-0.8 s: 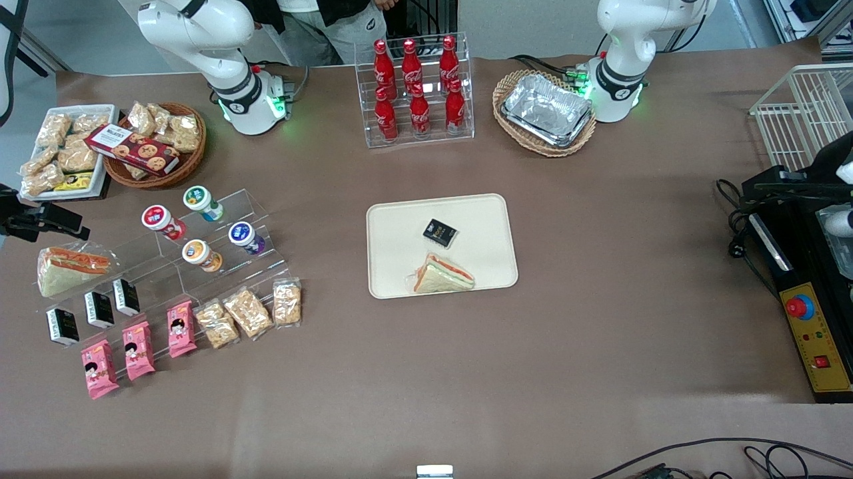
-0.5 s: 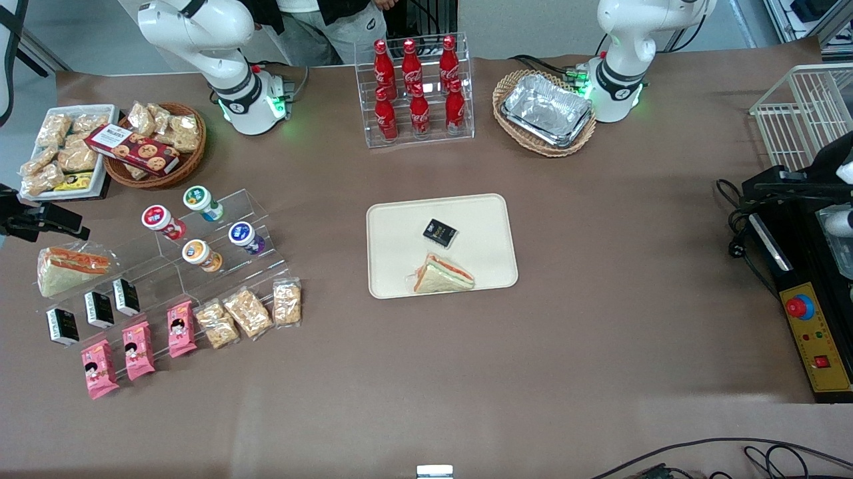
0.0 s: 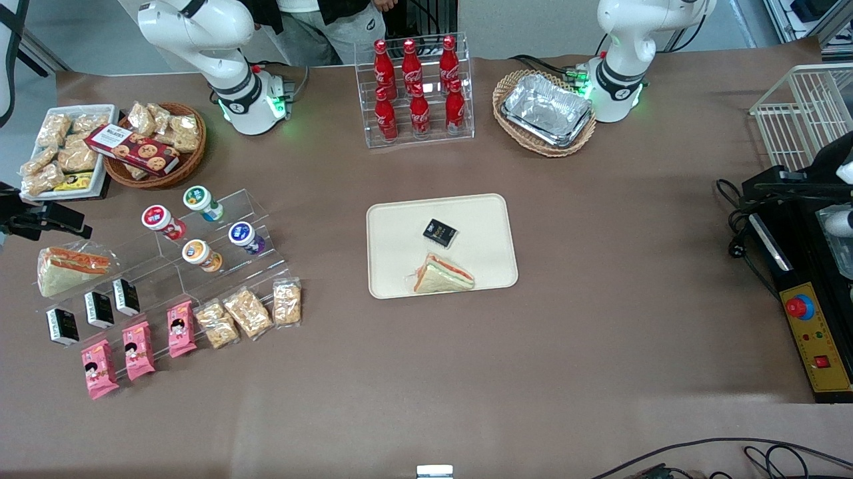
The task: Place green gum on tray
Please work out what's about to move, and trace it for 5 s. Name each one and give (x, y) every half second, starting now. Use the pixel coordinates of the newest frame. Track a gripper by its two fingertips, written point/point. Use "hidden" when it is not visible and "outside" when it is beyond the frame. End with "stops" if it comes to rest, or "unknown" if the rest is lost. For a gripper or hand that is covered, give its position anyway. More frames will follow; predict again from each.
green gum bottle: (203, 204) (203, 204) (203, 204) (203, 204) (203, 204) (203, 204) (203, 204) (203, 204) (203, 204) (200, 203) (177, 179)
gripper: (43, 236)/(89, 234) (45, 231)/(91, 229) (56, 224)/(102, 220) (81, 215)/(125, 210) (133, 176)/(174, 170) (150, 170)/(190, 166) (169, 191)/(206, 188) (183, 202)/(218, 199) (192, 203)/(215, 201) (190, 204)/(212, 202) (161, 177)/(186, 175)

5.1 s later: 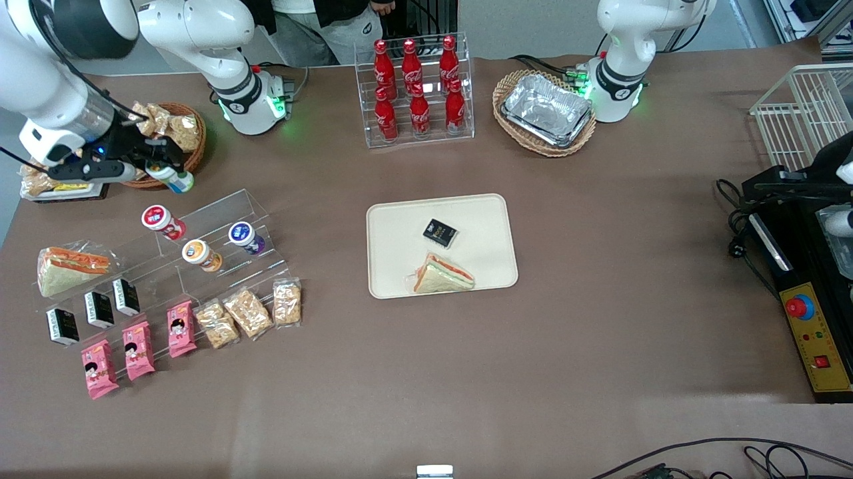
green gum bottle: (171, 173) (243, 183) (316, 193) (378, 205) (392, 226) stops
gripper: (156, 171)/(182, 169) (224, 148)/(252, 149) (323, 158)/(349, 161) (369, 202)/(392, 206) (384, 223)/(404, 228) (381, 222)/(401, 227) (370, 223)/(403, 231) (287, 217)/(327, 228) (165, 240)/(208, 249) (92, 223)/(138, 229) (78, 218)/(124, 224)

